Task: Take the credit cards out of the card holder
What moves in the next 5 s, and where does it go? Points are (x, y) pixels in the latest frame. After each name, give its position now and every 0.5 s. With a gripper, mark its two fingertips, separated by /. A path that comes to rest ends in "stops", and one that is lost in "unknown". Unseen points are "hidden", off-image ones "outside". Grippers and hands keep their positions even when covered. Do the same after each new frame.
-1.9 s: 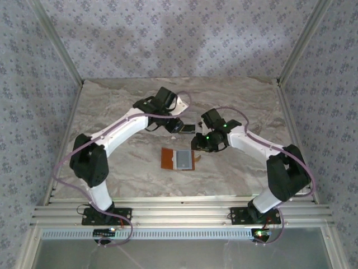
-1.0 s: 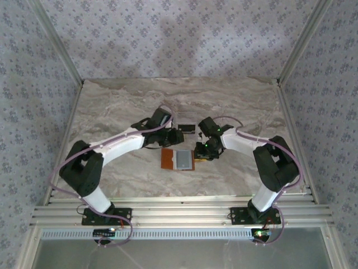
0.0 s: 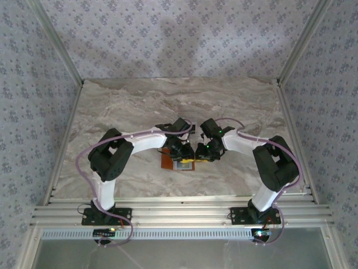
brown leather card holder: (178, 159) (175, 159) (173, 159) stops
black credit card: (183, 159) (180, 159) (178, 159) stops
robot's left gripper: (189, 161)/(192, 160) (184, 161)/(188, 161) (168, 159)/(174, 159) (158, 150)/(165, 149) (165, 151)/(167, 151) (163, 160)/(165, 160) (165, 160)/(166, 160) (164, 159)/(166, 159) (171, 152)/(172, 151) (169, 157)/(172, 156) (171, 157)/(172, 157)
robot's right gripper: (198, 159)/(202, 160) (198, 159)/(202, 160) (198, 159)/(202, 160) (196, 158)/(201, 159) (187, 153)/(193, 154) (189, 147)/(196, 148) (181, 155)/(187, 156) stops

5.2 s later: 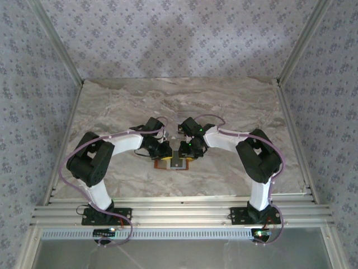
black credit card: (177, 159) (175, 159) (175, 159) (175, 159) (175, 159) (173, 158) (166, 153) (167, 142) (185, 130) (187, 127) (187, 127)
robot's left gripper: (170, 157)/(171, 157) (167, 158)/(168, 158) (168, 155)/(172, 154) (169, 157)/(173, 155) (170, 158)/(173, 156) (169, 156)/(169, 155) (163, 148)/(164, 148) (166, 138)/(166, 138) (184, 129)/(184, 129) (188, 122)/(188, 122) (187, 126)/(187, 126)
robot's right gripper: (182, 157)/(187, 158) (182, 157)/(187, 158) (183, 157)/(187, 158) (183, 157)/(187, 158) (183, 157)/(187, 158) (184, 157)/(188, 158) (186, 157)/(190, 158) (194, 147)/(198, 148) (206, 145)/(210, 146) (210, 147)/(214, 148) (213, 149)/(217, 150)

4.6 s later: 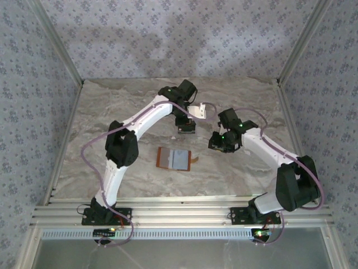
robot's left gripper: (188, 122)/(188, 122) (187, 127)/(187, 127) (188, 122)/(188, 126) (190, 120)/(191, 124) (171, 120)/(175, 122) (168, 124)/(172, 123) (173, 133)/(177, 133) (180, 147)/(183, 147) (183, 161)/(186, 160) (185, 162)/(188, 161) (182, 162)/(185, 162)
robot's right gripper: (211, 147)/(215, 149) (213, 149)/(217, 150) (214, 149)/(218, 151) (208, 150)/(213, 151) (189, 153)/(194, 153) (188, 157)/(194, 158) (192, 158)/(196, 159) stops

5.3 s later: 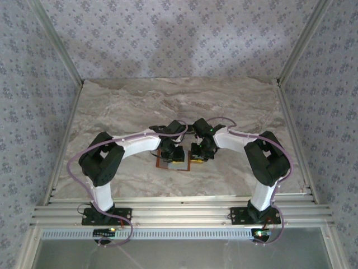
robot's left gripper: (178, 161)/(181, 161) (166, 160)/(172, 160) (159, 156)/(166, 157) (156, 151)/(162, 151) (169, 151)/(174, 150) (171, 152)/(175, 151) (172, 155)/(174, 154) (173, 156)/(175, 156) (174, 157)/(176, 156) (173, 157)/(175, 156) (170, 157)/(172, 156)
robot's right gripper: (193, 160)/(197, 160) (193, 160)/(197, 160) (193, 160)/(197, 160) (191, 156)/(196, 157) (186, 156)/(192, 157) stops

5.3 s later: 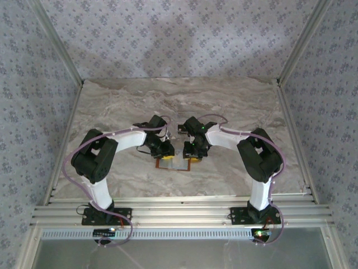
white credit card: (178, 159) (178, 159) (178, 159) (173, 158) (171, 152) (171, 144) (171, 137) hidden hidden (183, 118) (184, 119)
robot's left gripper: (171, 157)/(173, 156) (173, 157)/(175, 156) (173, 157)/(174, 156) (167, 155)/(168, 155) (165, 152)/(165, 152) (163, 145)/(163, 145) (172, 130)/(173, 130) (181, 122)/(181, 122) (187, 113)/(187, 113) (188, 115)/(188, 115) (187, 118)/(187, 118)
robot's right gripper: (187, 158)/(192, 159) (187, 158)/(191, 159) (187, 158)/(191, 159) (187, 158)/(191, 159) (187, 158)/(191, 159) (188, 157)/(192, 158) (196, 149)/(201, 150) (205, 148)/(209, 149) (207, 149)/(211, 151) stops

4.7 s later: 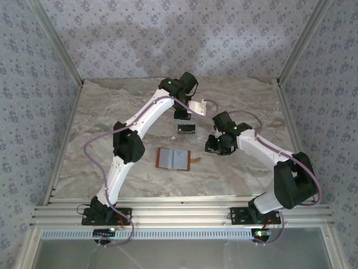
robot's left gripper: (188, 117)/(188, 117) (187, 118)/(187, 118) (187, 120)/(187, 120) (187, 119)/(187, 120) (187, 115)/(187, 116) (188, 116)/(189, 118) (173, 118)/(175, 119) (164, 125)/(166, 125) (174, 140)/(176, 139) (181, 153)/(182, 153) (184, 162)/(185, 162)
robot's right gripper: (208, 150)/(212, 152) (208, 150)/(212, 151) (208, 150)/(213, 151) (209, 151)/(213, 152) (209, 151)/(213, 152) (208, 150)/(212, 151) (198, 150)/(202, 151) (192, 155)/(196, 156) (193, 159)/(197, 160) stops

